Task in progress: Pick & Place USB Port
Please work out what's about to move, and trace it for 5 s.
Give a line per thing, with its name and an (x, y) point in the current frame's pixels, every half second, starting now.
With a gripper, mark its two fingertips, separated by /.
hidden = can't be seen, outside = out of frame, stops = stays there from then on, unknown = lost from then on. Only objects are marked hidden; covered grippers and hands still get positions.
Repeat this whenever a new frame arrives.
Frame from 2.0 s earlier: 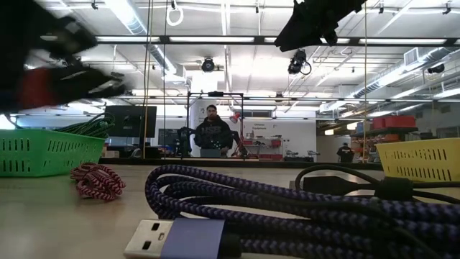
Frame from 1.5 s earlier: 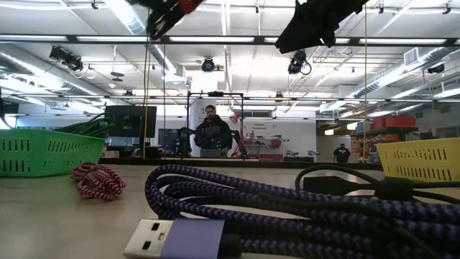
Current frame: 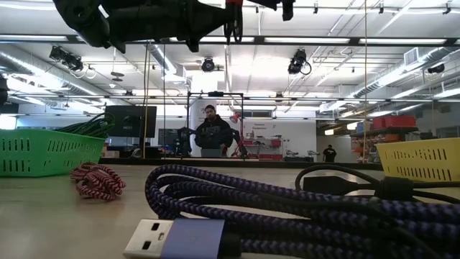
black cable with red strap: (234, 9) (250, 24) (321, 59) (367, 90) (404, 119) (425, 138) (425, 140) (424, 142) stops
robot's left gripper: (231, 13)/(231, 13) (232, 16)/(231, 10) (229, 22)/(228, 16) (228, 31)/(229, 27) (228, 36)/(228, 32) (228, 36)/(228, 32) (228, 40)/(228, 37) (225, 53)/(225, 50) (223, 63)/(223, 61) stops
robot's right gripper: outside (244, 6)/(245, 6) (306, 41)/(306, 41) (375, 81)/(375, 81) (404, 124)/(406, 124) (410, 138)/(414, 139) (376, 112)/(389, 115) (310, 64)/(315, 80) (332, 75)/(333, 101) (347, 141)/(350, 158) (350, 152)/(354, 168)

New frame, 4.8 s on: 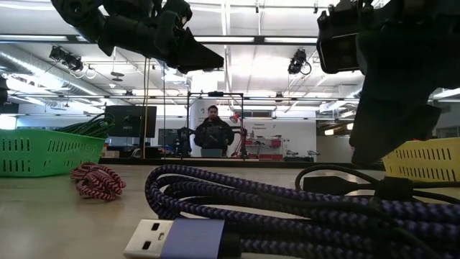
black USB cable: (385, 187) (383, 187) (381, 187) (399, 143) (417, 99) hidden hidden hidden hidden hidden hidden
robot's left gripper: (223, 64)/(223, 61) (223, 64)/(223, 61) (222, 66)/(222, 63) (221, 68)/(221, 65) (221, 69)/(220, 67) (221, 69)/(220, 67) (221, 69)/(220, 67) (216, 56)/(211, 50) (134, 86)/(117, 85) (114, 115)/(88, 118) (111, 153)/(72, 163)
robot's right gripper: (349, 147)/(352, 163) (349, 170)/(354, 184) (349, 195)/(350, 196) (341, 107)/(341, 108) (398, 103)/(399, 103) (435, 122)/(435, 121) (445, 138)/(453, 137) (421, 122)/(437, 121) (370, 79)/(383, 82) (342, 71)/(353, 77) (332, 69)/(343, 75)

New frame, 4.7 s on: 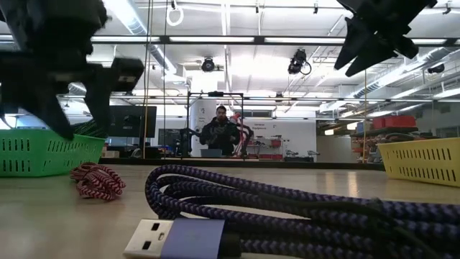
red braided cable: (98, 181) (98, 181) (106, 176) (131, 147) (108, 112) (86, 78) (71, 95) (55, 112) (49, 120) (51, 126) (52, 128)
robot's left gripper: (107, 132)/(73, 138) (116, 163)/(79, 174) (93, 182)/(74, 186) (130, 146)/(128, 146) (132, 84)/(132, 83) (83, 79)/(83, 78) (50, 106)/(51, 106) (48, 115)/(49, 114) (41, 119)/(49, 115) (54, 117)/(60, 116) (96, 61)/(93, 55)
robot's right gripper: (336, 69)/(347, 75) (331, 68)/(342, 74) (331, 68)/(341, 74) (331, 68)/(341, 74) (332, 69)/(341, 74) (330, 66)/(338, 68) (329, 65)/(338, 66) (329, 65)/(338, 66) (328, 63)/(337, 65) (328, 63)/(337, 65) (325, 61)/(334, 63)

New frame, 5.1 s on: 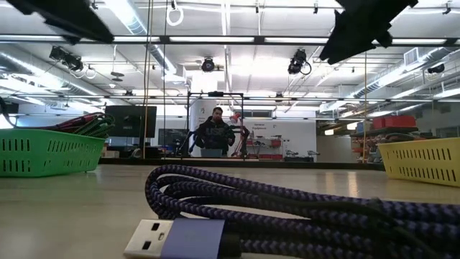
purple braided USB cable: (295, 217) (295, 217) (295, 217) (295, 217) (298, 217) (303, 214) (279, 37) (244, 1) hidden (241, 1) (243, 2)
robot's left gripper: (110, 42)/(106, 36) (134, 66)/(132, 65) (140, 70)/(138, 69) (141, 68)/(139, 67) (142, 67)/(140, 65) (143, 65)/(142, 63) (177, 19)/(177, 15) outside outside outside outside
robot's right gripper: (322, 59)/(330, 63) (306, 59)/(306, 75) (329, 21)/(314, 68) (411, 107)/(374, 150) outside/(412, 246) (410, 239)/(409, 239) (285, 50)/(285, 50) outside outside outside outside

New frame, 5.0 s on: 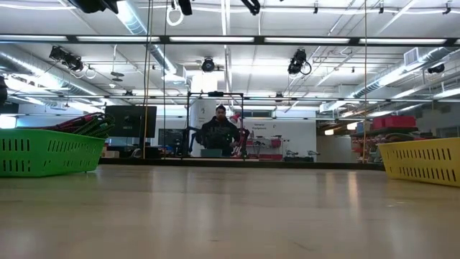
purple braided USB cable: (243, 2) (242, 2) (241, 2) (239, 1) (236, 2) (208, 16) (149, 47) (90, 77) (43, 103) (42, 106) (41, 110)
robot's left gripper: outside outside outside outside outside (213, 9)/(214, 8) (124, 69)/(125, 67) (66, 87)/(67, 86) (59, 96)/(60, 95) (49, 107)/(51, 107) (45, 115)/(46, 114)
robot's right gripper: outside outside outside outside outside (230, 1)/(233, 6) (261, 41)/(266, 41) stops

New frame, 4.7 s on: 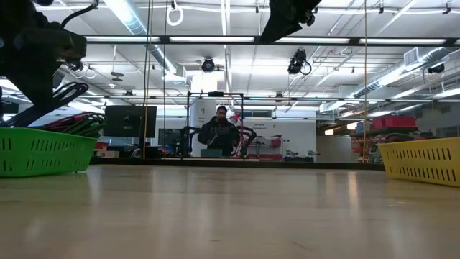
purple braided USB cable: (41, 108) (40, 111) (42, 121) (42, 127) stops
robot's left gripper: (47, 111)/(48, 110) (44, 116)/(46, 116) (49, 115)/(54, 115) (61, 112)/(68, 112) (119, 43)/(121, 43) (123, 10)/(123, 7) (118, 1)/outside outside outside (129, 28)/(121, 19) (133, 47)/(125, 39)
robot's right gripper: (262, 42)/(267, 43) (262, 42)/(267, 43) (262, 42)/(267, 43) (261, 42)/(267, 42) (261, 43)/(265, 44) outside outside/(319, 6) (329, 11)/(325, 20) (338, 37)/(334, 45) (335, 55)/(332, 63) (335, 64)/(332, 72)

